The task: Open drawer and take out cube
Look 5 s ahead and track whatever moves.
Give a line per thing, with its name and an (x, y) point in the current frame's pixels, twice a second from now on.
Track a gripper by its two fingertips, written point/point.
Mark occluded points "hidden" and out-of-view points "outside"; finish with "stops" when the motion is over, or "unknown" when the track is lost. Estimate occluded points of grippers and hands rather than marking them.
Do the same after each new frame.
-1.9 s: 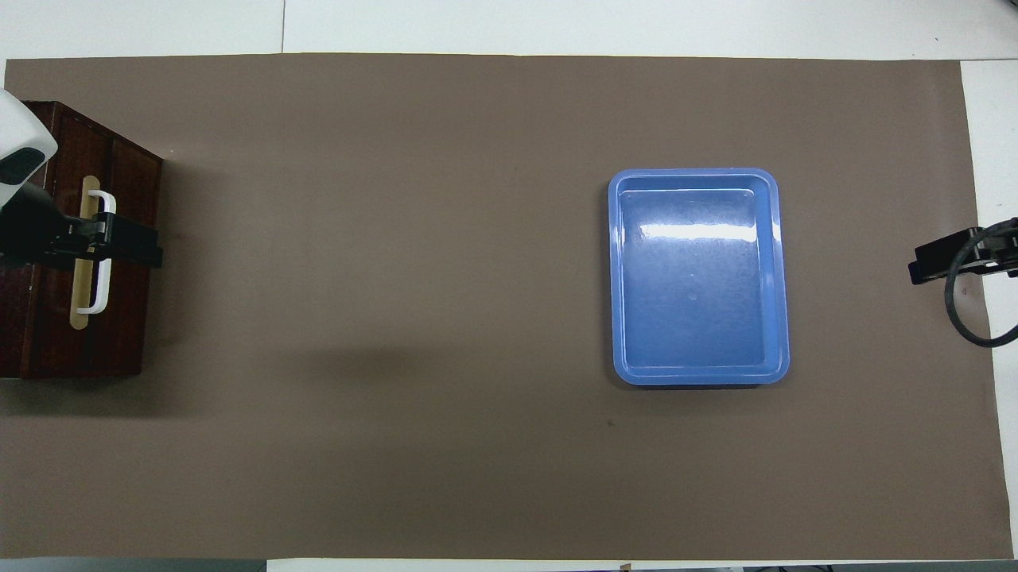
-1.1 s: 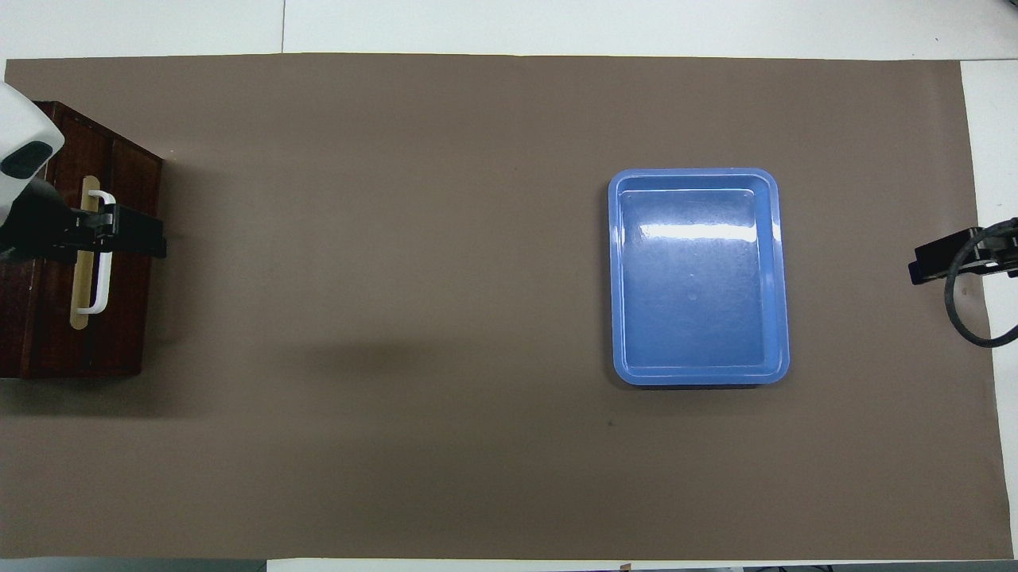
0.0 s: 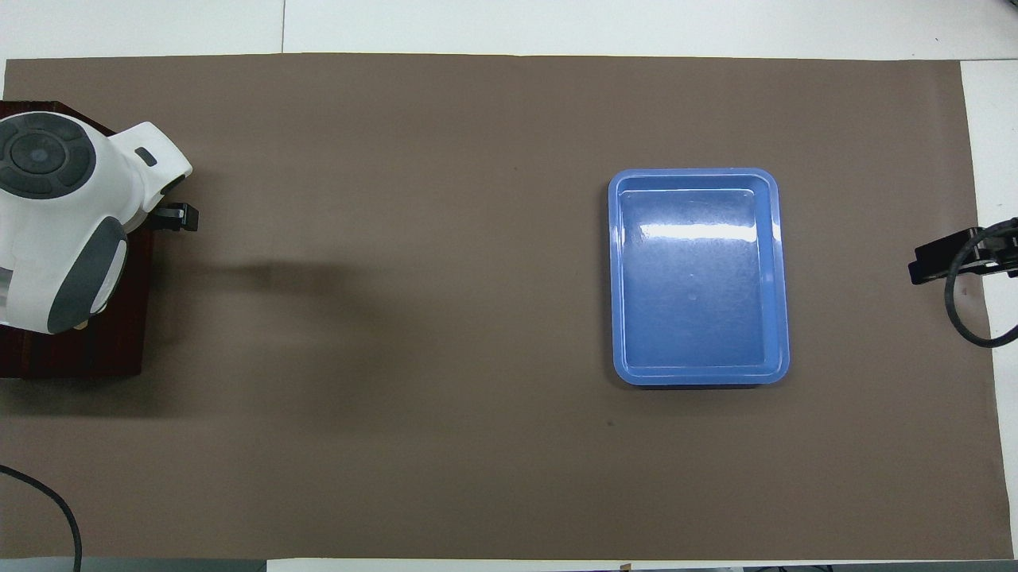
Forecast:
wooden drawer with white handle: (38, 246) (38, 246) (39, 246) (73, 244) (101, 243) (110, 243) stops
robot's left gripper: (166, 226)/(90, 221) (168, 241)/(94, 235) (180, 238)/(107, 230) (225, 236)/(156, 222) (250, 238)/(183, 222) (258, 231)/(188, 221) (190, 190)/(112, 209) (84, 183)/(34, 245) (80, 206)/(65, 274) (94, 213)/(90, 278) (106, 216)/(103, 281)

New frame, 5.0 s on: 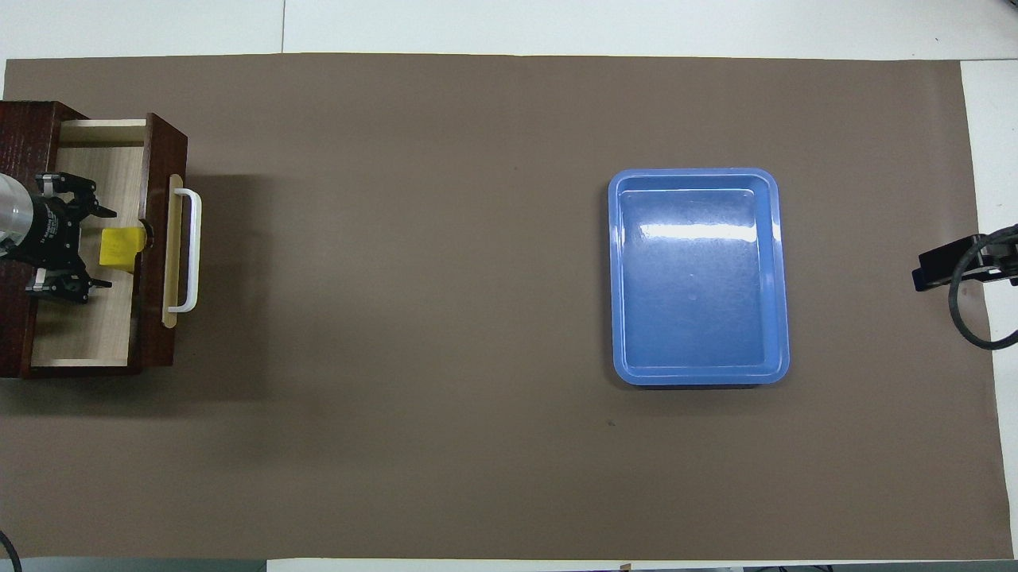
yellow cube: (121, 248) (120, 248) (118, 243) (166, 228) (343, 255) (400, 250) (432, 247) (435, 246) stops
robot's left gripper: (107, 217)/(103, 281) (113, 233)/(110, 272) (83, 220)/(80, 260) (155, 198)/(147, 242) (342, 234)/(339, 277) (405, 229)/(408, 270) (412, 228)/(415, 269) stops
robot's right gripper: (1012, 274)/(922, 279) (1012, 274)/(922, 279) (1011, 273)/(922, 279) (958, 289)/(875, 275) (801, 313)/(743, 261) (605, 288)/(583, 221) (526, 304)/(515, 240) (472, 289)/(466, 222) (454, 293)/(444, 225) (448, 290)/(439, 227) (444, 276)/(439, 236)

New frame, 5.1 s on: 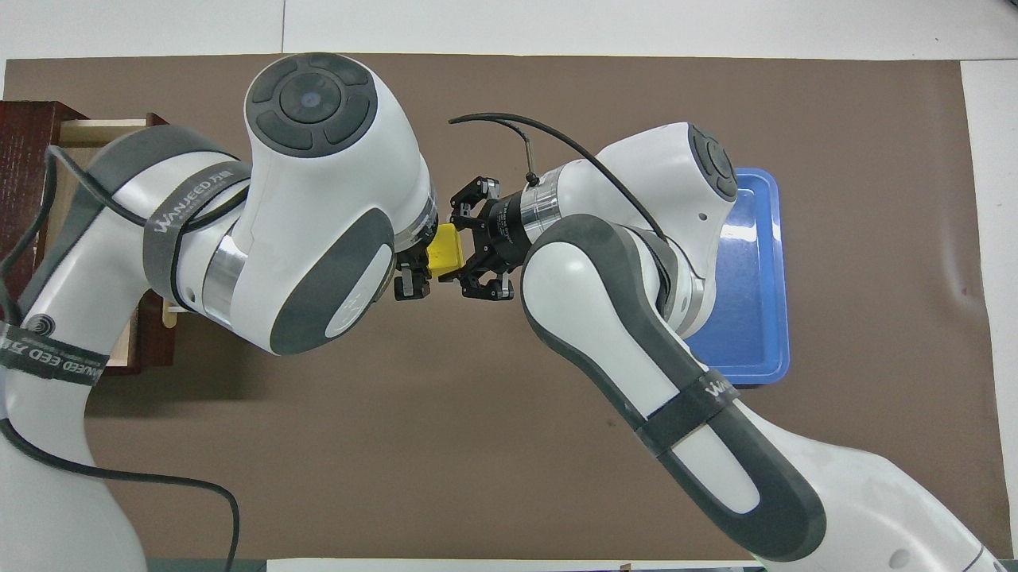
wooden drawer with white handle: (110, 243) (110, 243) (110, 243) (110, 243) (106, 243) (96, 243) (82, 243) (68, 243) (68, 243) (64, 244) (39, 246)
yellow cube: (442, 248) (444, 247) (447, 243) (546, 213) (642, 195) (667, 205) (659, 215) (652, 226) stops
robot's left gripper: (418, 231)/(421, 272) (419, 230)/(422, 271) (368, 190)/(371, 261) (256, 179)/(247, 244) (172, 171)/(159, 236) (136, 170)/(119, 234) (112, 170)/(93, 234) (136, 176)/(114, 240) (151, 189)/(131, 252) (127, 195)/(109, 258) (88, 194)/(67, 256)
robot's right gripper: (445, 276)/(439, 236) (446, 275)/(441, 235) (452, 270)/(447, 230) (561, 231)/(558, 193) (655, 221)/(650, 186) (660, 230)/(655, 198) (651, 241)/(646, 210) (650, 245)/(645, 214) (653, 249)/(646, 209) (656, 250)/(648, 204) (684, 232)/(675, 175)

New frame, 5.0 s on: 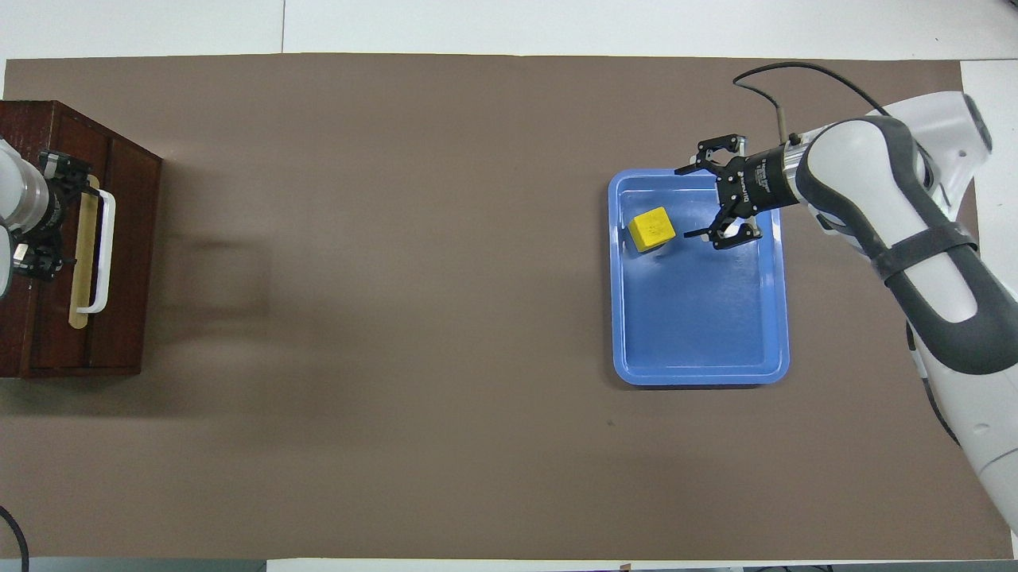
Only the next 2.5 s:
robot's left gripper: (87, 193)/(66, 256) (94, 182)/(71, 246) (159, 196)/(108, 255) (181, 251)/(101, 273) (185, 258)/(103, 271) (180, 289)/(99, 288)
robot's right gripper: (685, 231)/(677, 174) (795, 226)/(764, 163) (941, 231)/(865, 201) outside/(961, 273) outside/(931, 296) (1016, 274)/(928, 277)

